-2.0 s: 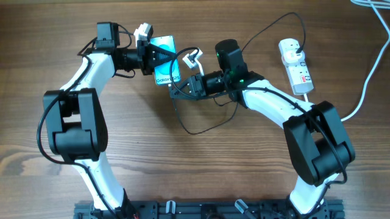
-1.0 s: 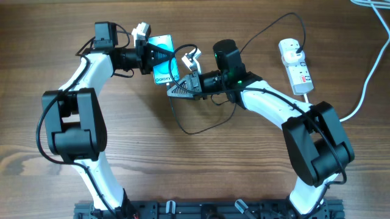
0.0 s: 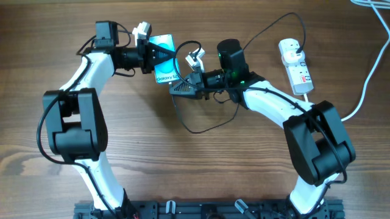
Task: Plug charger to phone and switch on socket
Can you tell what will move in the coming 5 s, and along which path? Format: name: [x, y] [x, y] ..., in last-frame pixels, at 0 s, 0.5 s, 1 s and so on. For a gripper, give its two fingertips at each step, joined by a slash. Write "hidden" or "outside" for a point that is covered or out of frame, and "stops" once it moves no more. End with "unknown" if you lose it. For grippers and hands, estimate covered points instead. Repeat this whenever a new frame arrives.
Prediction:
blue Galaxy phone: [165, 58] [166, 58] [169, 57] [171, 58] [173, 59] [174, 60] [175, 61] [178, 64] [180, 65] [180, 65] [175, 63]
black charger cable: [238, 91] [238, 91] [236, 91] [236, 91] [237, 91] [243, 89] [246, 88] [245, 88] [242, 90] stops
robot's left gripper: [175, 56]/[175, 56] [177, 55]/[177, 55] [181, 56]/[181, 55] [182, 56]/[182, 56] [184, 57]/[184, 56] [185, 58]/[185, 57] [186, 58]/[185, 58] [190, 62]/[190, 62] [190, 62]/[190, 62] [191, 63]/[191, 62] [186, 59]/[186, 59]
robot's right gripper: [171, 91]/[171, 91] [171, 90]/[172, 90] [172, 91]/[172, 91] [174, 92]/[174, 92] [176, 93]/[176, 93] [181, 90]/[181, 90] [189, 85]/[189, 85] [186, 84]/[186, 84] [177, 93]/[177, 93] stops

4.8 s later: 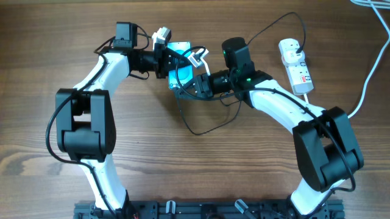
blue Galaxy phone: [180, 65] [169, 60] [169, 60] [169, 60] [169, 59] stops
robot's left gripper: [191, 63]/[191, 62] [180, 57]/[180, 57] stops
robot's right gripper: [176, 95]/[176, 95] [175, 91]/[175, 91] [170, 94]/[170, 94] [173, 93]/[173, 93] [173, 92]/[173, 93] [174, 92]/[174, 92] [175, 92]/[175, 92] [176, 91]/[176, 91] [175, 89]/[175, 89] stops

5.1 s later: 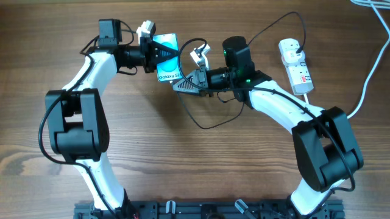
black charger cable: [244, 90] [244, 90] [244, 90] [239, 91] [245, 95] [273, 88] [275, 88] [277, 86] [277, 86] [277, 86] [270, 87]
robot's right gripper: [175, 87]/[175, 87] [175, 87]/[175, 87] [175, 88]/[175, 88] [169, 89]/[170, 89] [179, 101]/[180, 101] [230, 112]/[231, 112] [237, 114]/[245, 114] [230, 117]/[238, 116] [233, 118]/[241, 117] [235, 118]/[239, 118] [220, 116]/[221, 116]

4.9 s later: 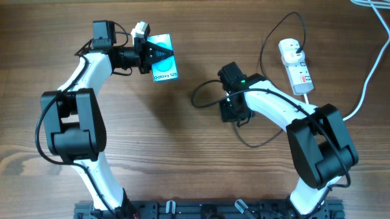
blue Galaxy phone: [163, 58] [160, 51] [157, 46] [158, 47] [170, 51] [176, 53] stops
black charger cable: [275, 86] [249, 92] [236, 90] [236, 90] [239, 90] stops
robot's left gripper: [172, 54]/[172, 54] [170, 48]/[170, 47] [168, 42]/[168, 42] [169, 43]/[169, 42] [184, 48]/[184, 47] stops
robot's right gripper: [230, 117]/[230, 117] [190, 106]/[191, 106] [172, 101]/[172, 101] [176, 99]/[176, 99] [182, 99]/[183, 99] stops

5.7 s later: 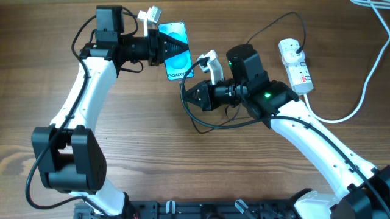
blue Galaxy phone: [176, 51] [176, 51] [176, 51] [175, 50] [174, 50] [176, 51] [182, 56] [186, 58] stops
robot's left gripper: [187, 48]/[187, 48] [187, 48]/[187, 48] [187, 48]/[187, 47] [186, 47]/[186, 47] [186, 47]/[186, 46] [186, 47]/[186, 47] [198, 56]/[198, 56] stops
robot's right gripper: [184, 96]/[184, 96] [183, 95]/[184, 95] [184, 94]/[184, 94] [183, 92]/[183, 92] [183, 89]/[183, 89] [182, 89]/[182, 89] [178, 97]/[199, 94] [182, 108]/[188, 106] [183, 104]/[183, 104] stops

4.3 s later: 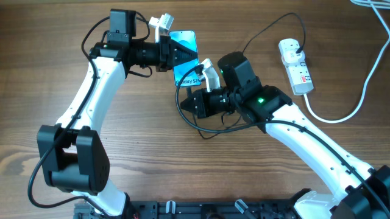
blue Galaxy phone: [185, 58] [185, 58] [189, 63] [190, 70] [184, 87] [197, 94] [197, 99] [198, 103] stops
black charger cable: [243, 93] [243, 93] [244, 94] [244, 96] [238, 100] [238, 103] [238, 104] [238, 105] [238, 106] [240, 106] [242, 106]
robot's left gripper: [196, 57]/[197, 57] [196, 57]/[197, 57] [196, 56]/[196, 56] [201, 68]/[201, 68] [190, 86]/[191, 86] [202, 94]/[202, 94] [201, 99]/[202, 99] [203, 104]/[204, 104] [203, 104]/[204, 104] [199, 104]/[205, 104] [199, 104]/[206, 104]
robot's right gripper: [182, 104]/[183, 104] [182, 103]/[182, 103] [181, 102]/[182, 102] [180, 92]/[202, 89] [221, 89]/[250, 93] [268, 81]/[296, 94] [272, 81]/[299, 95] stops

